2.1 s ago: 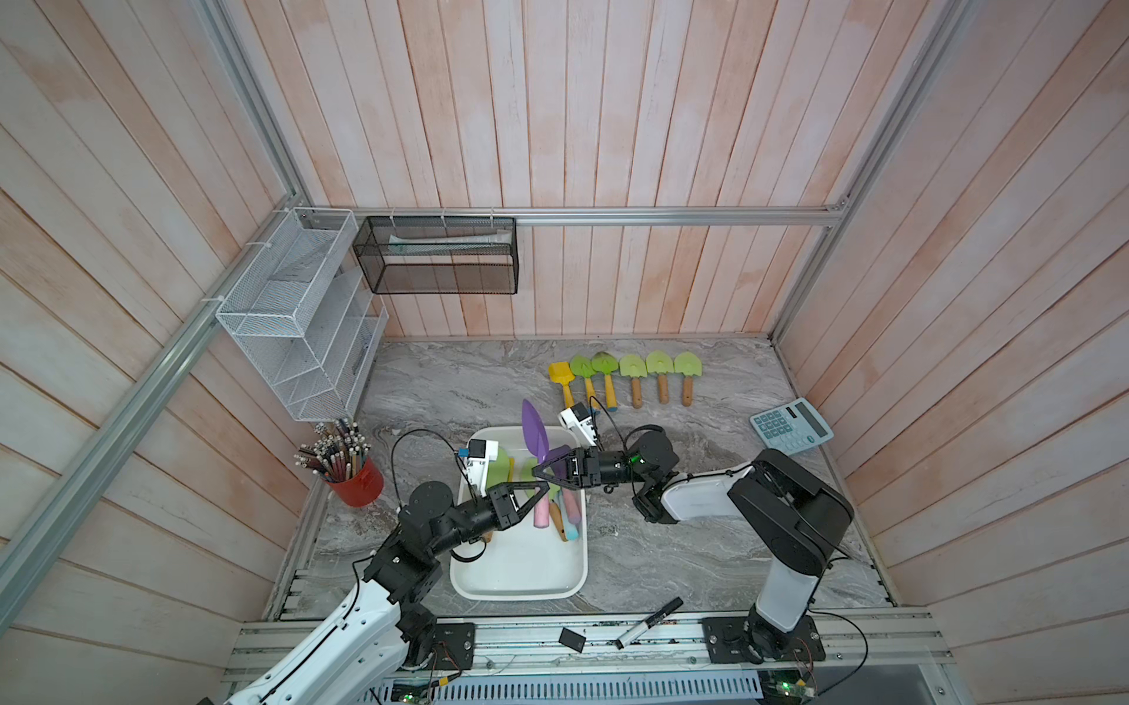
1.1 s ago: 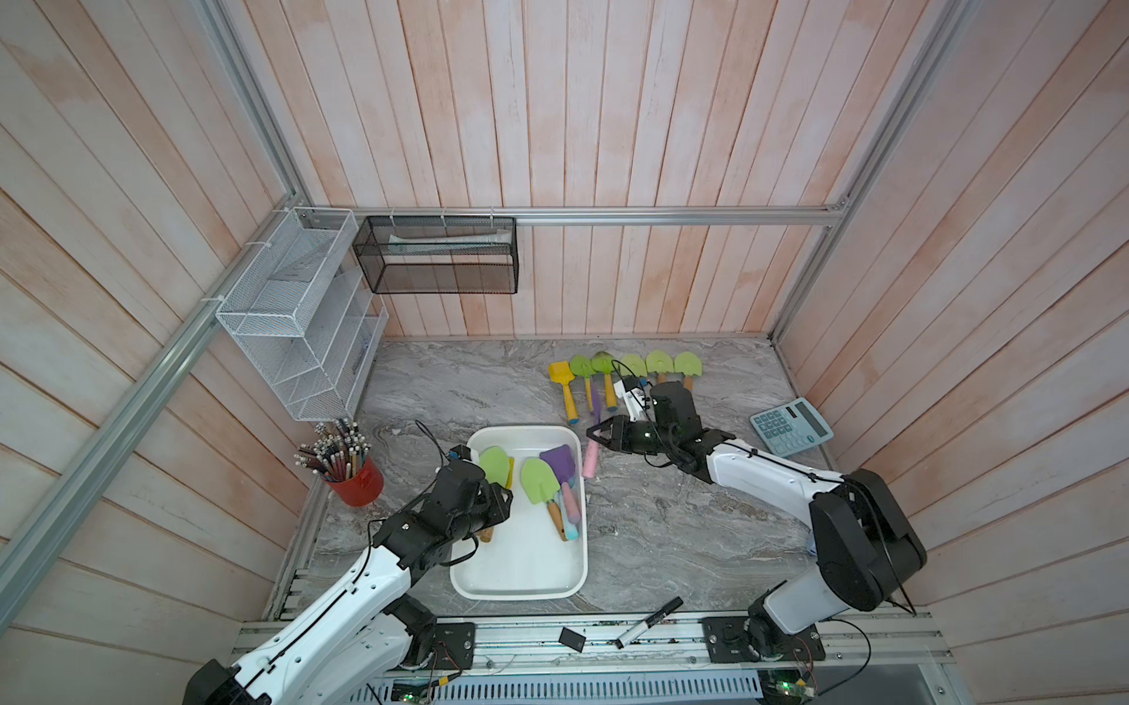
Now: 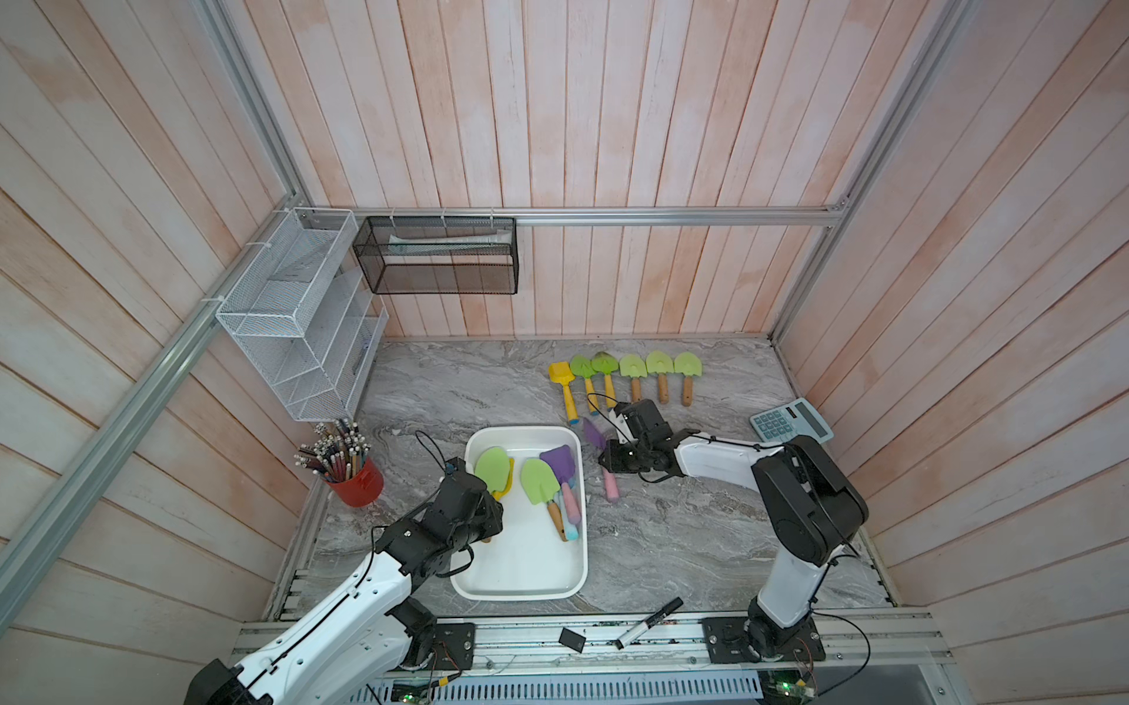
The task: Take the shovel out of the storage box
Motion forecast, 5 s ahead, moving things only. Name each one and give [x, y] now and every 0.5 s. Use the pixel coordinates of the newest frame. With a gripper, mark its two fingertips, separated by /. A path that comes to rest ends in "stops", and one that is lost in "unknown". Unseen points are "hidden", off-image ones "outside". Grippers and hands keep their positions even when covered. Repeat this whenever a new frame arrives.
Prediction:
green pointed shovel with wooden handle: [492, 485] [492, 485] [492, 485] [492, 485] [493, 485] [495, 485] [497, 486] [499, 485] [510, 474] [523, 456] [532, 446]
robot's left gripper: [485, 514]/[502, 508] [484, 518]/[501, 512] [484, 519]/[501, 513] [485, 523]/[502, 517] [475, 518]/[488, 513] [473, 520]/[487, 516] [483, 521]/[497, 518] [491, 520]/[500, 518] [505, 513]/[514, 511] [526, 493]/[532, 491] [538, 486]/[542, 484]
robot's right gripper: [600, 460]/[607, 460] [595, 459]/[603, 460] [592, 461]/[603, 462] [595, 443]/[611, 444] [608, 446]/[624, 447] [615, 452]/[631, 454] [613, 451]/[629, 452] [613, 451]/[629, 452] [615, 447]/[630, 449] [584, 453]/[594, 452] [560, 468]/[561, 465]

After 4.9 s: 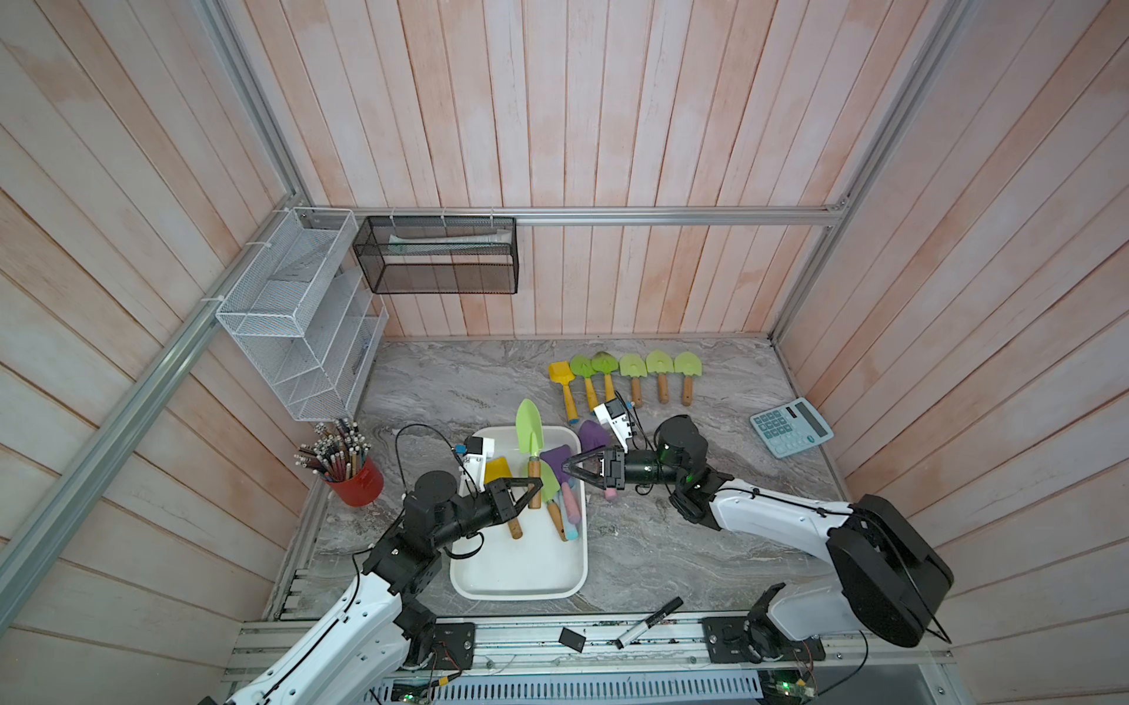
green pointed shovel with wooden handle: [531, 446] [538, 446] [542, 446] [558, 439] [603, 419] [630, 427] [636, 443] [634, 447] stops
robot's left gripper: [536, 484]/[541, 483] [545, 483]/[547, 482] [548, 484]/[549, 483] [544, 487]/[548, 486] [519, 499]/[530, 494] [503, 512]/[517, 506] [504, 516]/[518, 510] [506, 517]/[520, 511] [505, 520]/[519, 514] [505, 524]/[520, 519] [505, 527]/[522, 523]
robot's right gripper: [563, 467]/[565, 464] [550, 467]/[549, 465] [539, 466]/[537, 465] [541, 462]/[540, 462] [595, 426]/[597, 428] [629, 446]/[636, 447] [634, 456]/[642, 457] [632, 460]/[640, 460] [625, 458]/[636, 459] [622, 457]/[636, 458] [625, 441]/[642, 442]

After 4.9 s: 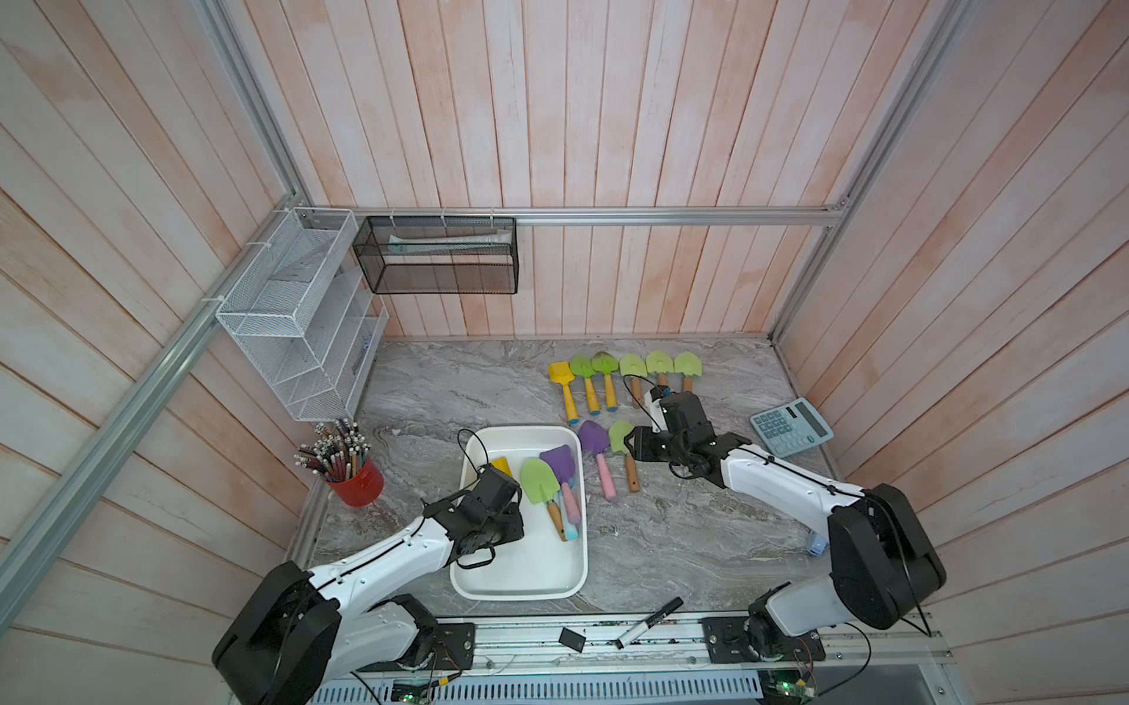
yellow shovel with wooden handle: [503, 492] [503, 492] [504, 488] [510, 470] [519, 448] [540, 442] [550, 441] [552, 438] [558, 434] [591, 431] [631, 427]
robot's left gripper: [506, 527]/[522, 523] [497, 529]/[514, 528] [499, 528]/[509, 527] [512, 511]/[521, 509] [522, 491]/[529, 490] [544, 486]/[548, 485] [554, 485]/[556, 484] [555, 483]/[557, 482] [551, 488]/[557, 484] [540, 489]/[555, 481] [534, 506]/[559, 497]
robot's right gripper: [625, 440]/[642, 441] [627, 449]/[644, 449] [627, 454]/[644, 454] [627, 442]/[645, 443] [595, 442]/[608, 440] [569, 451]/[573, 448] [551, 464]/[552, 461] [545, 456]/[544, 455] [546, 453]/[546, 453] [588, 432]/[590, 433] [626, 438]/[633, 439]

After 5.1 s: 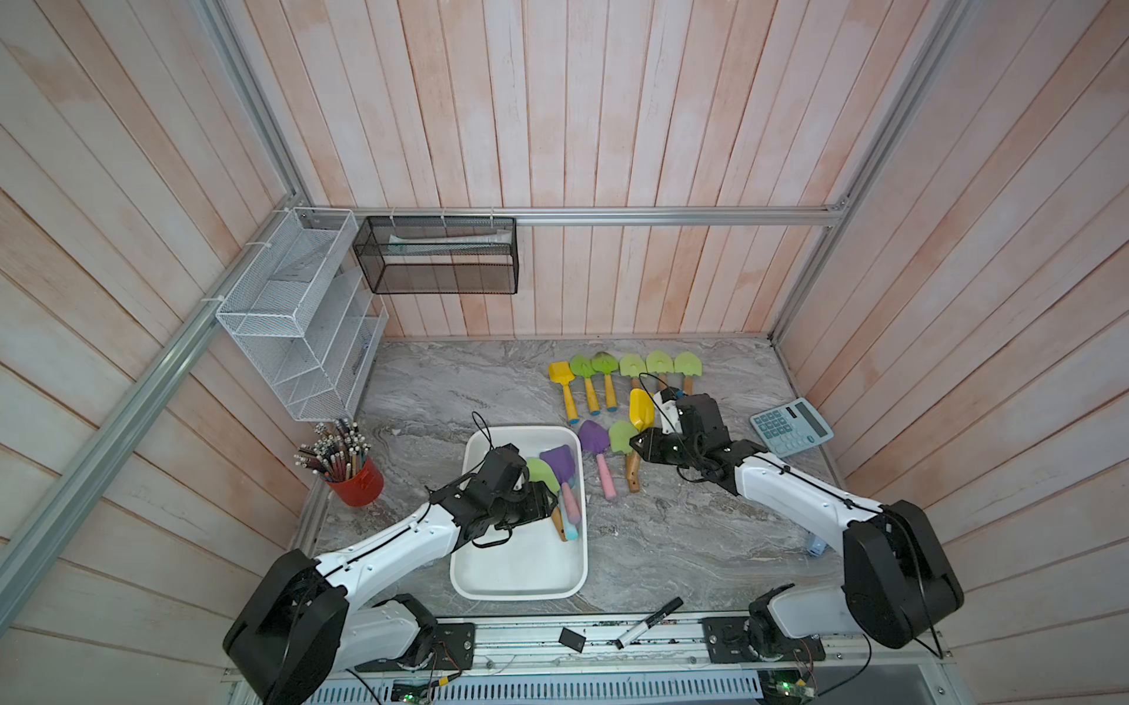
yellow shovel with wooden handle: [639, 427] [648, 432] [653, 448] [660, 439] [663, 447] stops
green shovel with wooden handle: [547, 492] [549, 494] [550, 495] [543, 497] [532, 499] [529, 501] [529, 501] [528, 501] [527, 501] [527, 474] [523, 453]
robot's left gripper: [532, 509]/[557, 501] [533, 516]/[555, 512] [540, 512]/[561, 508] [532, 519]/[553, 517] [515, 531]/[536, 530] [512, 533]/[533, 531] [512, 535]/[533, 534] [519, 539]/[535, 539] [521, 538]/[531, 538] [526, 510]/[535, 509] [529, 490]/[535, 487]
robot's right gripper: [632, 441]/[639, 442] [643, 446]/[652, 447] [647, 462]/[655, 462] [653, 453]/[661, 455] [660, 460]/[668, 461] [657, 460]/[665, 461] [654, 459]/[667, 461] [658, 443]/[675, 445] [660, 445]/[676, 448] [654, 436]/[671, 438] [605, 438]/[615, 438]

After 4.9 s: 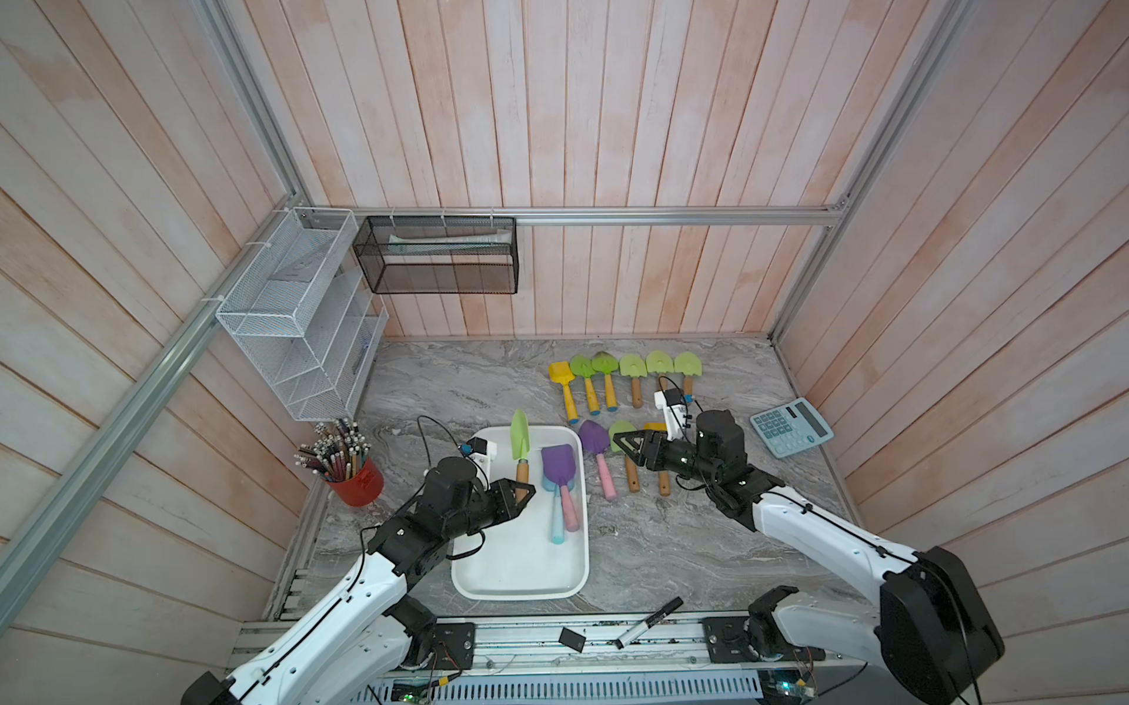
green shovel with wooden handle: [520, 453] [534, 453] [540, 449] [542, 446] [561, 438] [596, 423] [631, 408] [660, 419] [686, 437] [688, 446] [688, 449]
robot's left gripper: [527, 493]/[534, 490] [541, 486]/[545, 483] [550, 484]/[551, 481] [551, 482]/[552, 479] [550, 482]/[552, 480] [547, 488]/[553, 482] [543, 497]/[554, 490] [562, 502]/[577, 498] [564, 507]/[581, 504] [558, 513]/[575, 510] [557, 514]/[575, 512]
robot's right gripper: [615, 437]/[627, 437] [573, 454]/[578, 453] [547, 460]/[548, 460] [538, 456]/[538, 456] [537, 454]/[536, 455] [558, 440]/[559, 441] [621, 417]/[624, 419] [661, 436]/[668, 439] [685, 450]/[694, 452] stops

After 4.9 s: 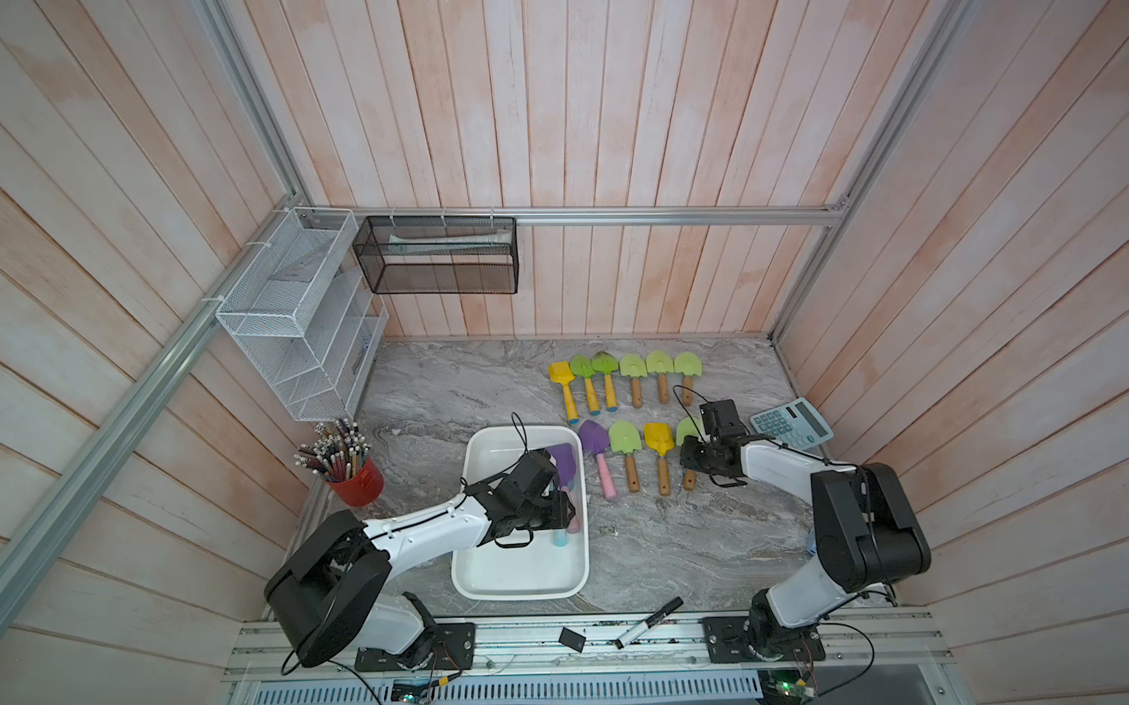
purple square shovel with pink handle: [563, 481] [563, 481] [563, 481] [562, 481] [561, 481] [559, 479] [558, 477] [561, 468] [552, 456] [519, 448] [532, 443]
robot's left gripper: [556, 514]/[575, 513] [559, 509]/[578, 509] [570, 510]/[588, 510] [569, 508]/[583, 508] [561, 510]/[574, 509] [558, 515]/[572, 515] [551, 513]/[565, 514] [550, 519]/[560, 520] [551, 497]/[561, 497] [521, 489]/[529, 486] [541, 486]/[545, 483]
robot's right gripper: [686, 456]/[695, 459] [685, 456]/[696, 459] [684, 449]/[702, 454] [690, 437]/[708, 442] [689, 443]/[708, 448] [688, 446]/[707, 451] [682, 445]/[700, 450] [678, 445]/[696, 450] [658, 442]/[677, 445] [621, 429]/[636, 430] [579, 440]/[588, 440]

